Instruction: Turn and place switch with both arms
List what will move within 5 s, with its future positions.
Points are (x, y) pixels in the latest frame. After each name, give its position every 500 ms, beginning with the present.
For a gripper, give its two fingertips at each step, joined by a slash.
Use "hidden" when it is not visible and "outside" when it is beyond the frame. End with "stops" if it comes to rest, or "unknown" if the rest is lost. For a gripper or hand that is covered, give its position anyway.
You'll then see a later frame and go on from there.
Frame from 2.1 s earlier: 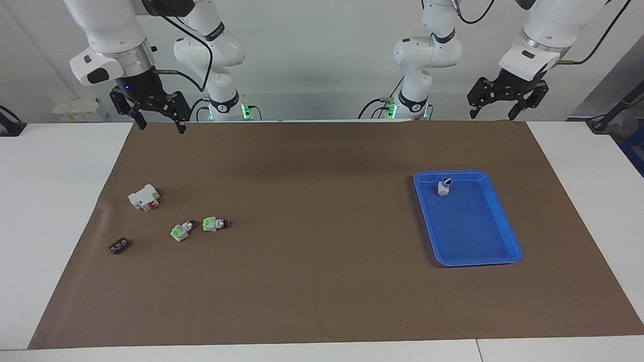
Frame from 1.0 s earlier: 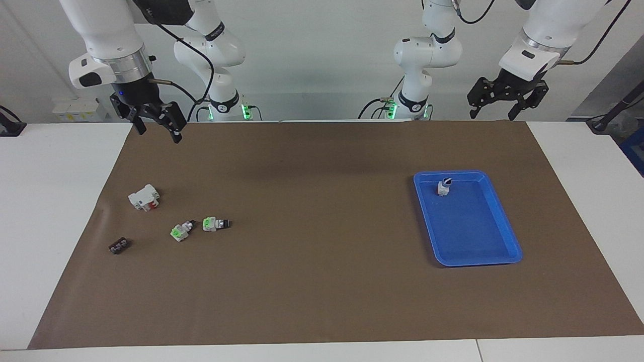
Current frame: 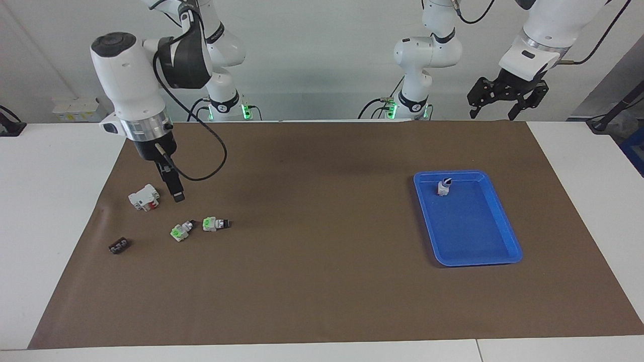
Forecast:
green and white rotary switch with black knob: (215, 224) (215, 224) (215, 224) (216, 224) (218, 222) (232, 209) (263, 179) (299, 146) (328, 133) stops
robot's left gripper: (474, 116)/(510, 117) (474, 116)/(510, 117) (474, 116)/(510, 117) (474, 116)/(510, 117) (474, 116)/(510, 117) (474, 116)/(510, 117) (452, 119)/(487, 122) (397, 114)/(427, 120) (356, 110)/(379, 114) (347, 117)/(361, 119) (342, 127)/(350, 126)
robot's right gripper: (171, 180)/(180, 201) (207, 208)/(203, 235) (213, 209)/(210, 234) (210, 211)/(208, 235) (209, 222)/(208, 232) (225, 211)/(224, 222) (259, 184)/(257, 196) (298, 148)/(299, 159) (324, 137)/(327, 148) stops

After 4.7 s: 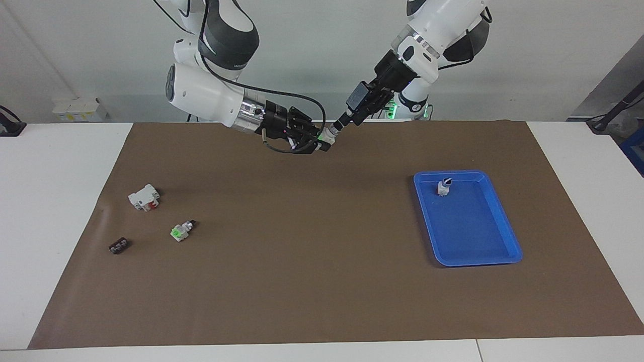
green and white rotary switch with black knob: (329, 133) (329, 133) (329, 133) (329, 133) (330, 133) (330, 133) (331, 133) (332, 133) (333, 133) (350, 143) (397, 159)
robot's left gripper: (343, 122)/(355, 123) (340, 127)/(346, 126) (338, 128)/(341, 128) (339, 128)/(341, 128) (339, 127)/(341, 128) (338, 126)/(341, 128) (337, 125)/(341, 128) (338, 125)/(341, 128) (340, 124)/(342, 127) (354, 131)/(357, 134) (397, 152)/(400, 154)
robot's right gripper: (326, 137)/(329, 147) (326, 137)/(329, 147) (326, 137)/(329, 147) (326, 137)/(329, 147) (327, 137)/(329, 147) (327, 137)/(330, 147) (327, 137)/(330, 147) (328, 137)/(331, 147) (329, 136)/(332, 147) (319, 129)/(324, 147) (295, 124)/(304, 140)

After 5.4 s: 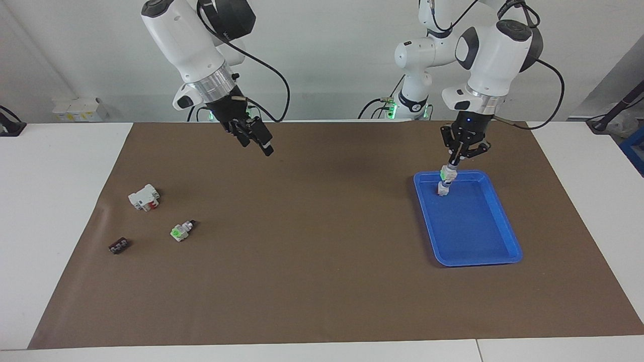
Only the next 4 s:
green and white rotary switch with black knob: (449, 173) (467, 187) (464, 191) stops
robot's left gripper: (452, 162)/(455, 164) (472, 179)/(475, 181) (469, 184)/(472, 186) (459, 171)/(481, 184) (474, 155)/(506, 168) (462, 137)/(496, 147) (475, 114)/(513, 123) (483, 109)/(521, 117) (477, 108)/(515, 113)
robot's right gripper: (248, 145)/(269, 153) (194, 149)/(225, 155) (164, 129)/(199, 133) (149, 126)/(185, 130) (146, 127)/(181, 131) (133, 126)/(169, 130) stops

